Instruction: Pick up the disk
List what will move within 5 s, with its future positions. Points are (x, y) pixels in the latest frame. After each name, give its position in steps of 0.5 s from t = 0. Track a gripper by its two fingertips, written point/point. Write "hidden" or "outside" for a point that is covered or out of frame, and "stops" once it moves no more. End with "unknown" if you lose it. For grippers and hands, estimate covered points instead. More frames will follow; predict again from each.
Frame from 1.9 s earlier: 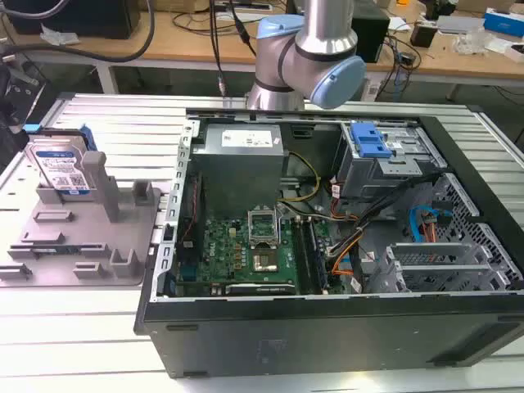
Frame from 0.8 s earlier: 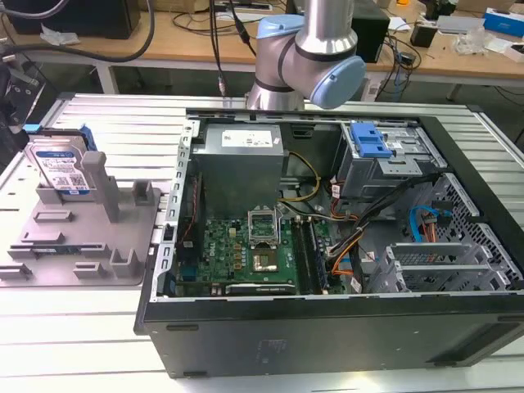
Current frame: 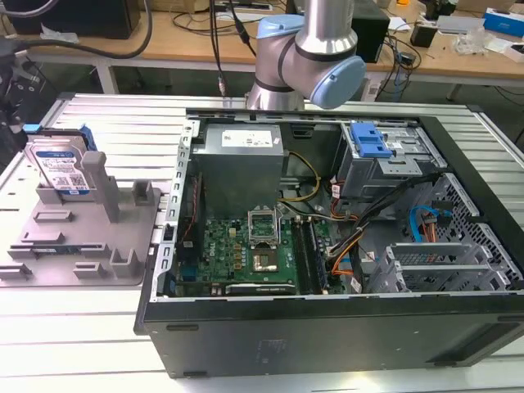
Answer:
black two-finger gripper: (20, 151)/(26, 142) (16, 153)/(25, 146) (12, 157)/(24, 148) (9, 160)/(25, 149) (7, 162)/(28, 147) (5, 165)/(31, 146) (3, 167)/(34, 145) (5, 167)/(34, 144) (7, 168)/(34, 143) (10, 168)/(33, 143) (13, 169)/(31, 143)

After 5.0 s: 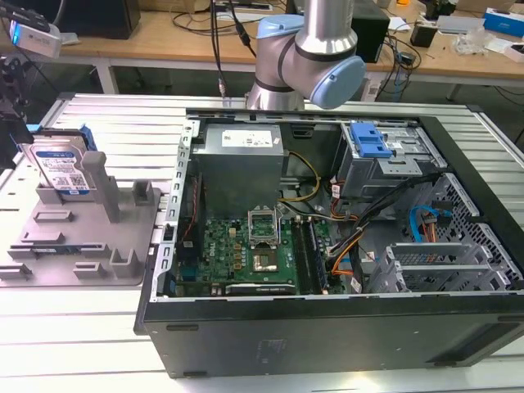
black two-finger gripper: (13, 169)/(31, 143) (14, 163)/(31, 138) (14, 156)/(30, 132) (13, 147)/(29, 124) (12, 138)/(27, 116) (11, 133)/(26, 112) (11, 133)/(26, 112) (13, 134)/(28, 112) (15, 135)/(31, 112) (18, 136)/(34, 113) (22, 137)/(36, 114)

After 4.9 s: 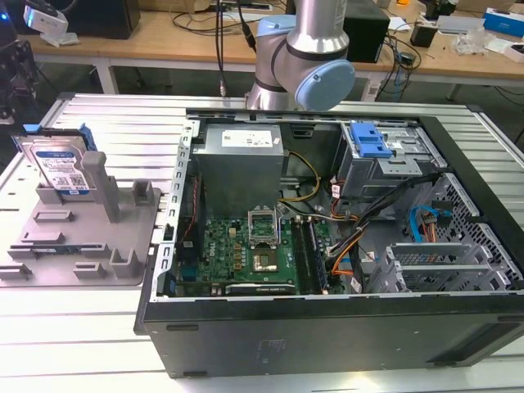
black two-finger gripper: (21, 136)/(36, 114) (24, 139)/(38, 117) (26, 141)/(40, 120) (27, 144)/(41, 123) (30, 148)/(43, 127) (33, 152)/(45, 131) (34, 154)/(46, 133) (35, 155)/(47, 134) stops

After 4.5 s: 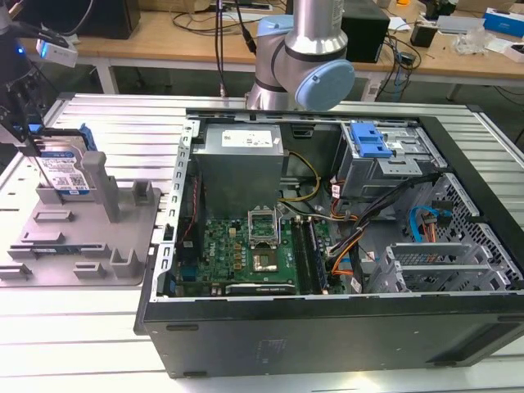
hard disk in blue caddy: (63, 165) (63, 165) (63, 165) (63, 165) (63, 165) (63, 165) (63, 165) (64, 165) (59, 154) (52, 140) (46, 126)
black two-finger gripper: (36, 156)/(47, 136) (37, 156)/(46, 138) (37, 156)/(45, 140) (38, 156)/(44, 143) (38, 156)/(43, 145) (38, 156)/(43, 145) (39, 156)/(44, 145) (39, 156)/(44, 145) (32, 143)/(37, 132) (23, 127)/(28, 117) (14, 111)/(19, 101)

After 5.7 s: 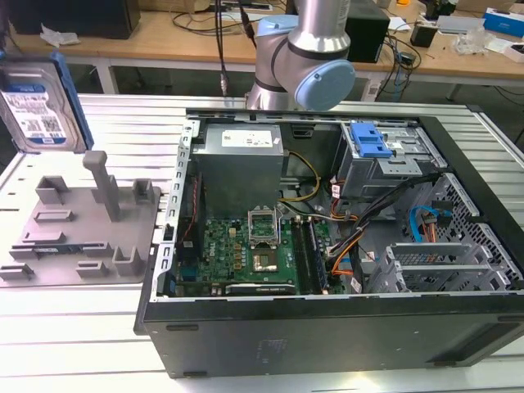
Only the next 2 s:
hard disk in blue caddy: (37, 106) (27, 84) (16, 59) (10, 43) (9, 43)

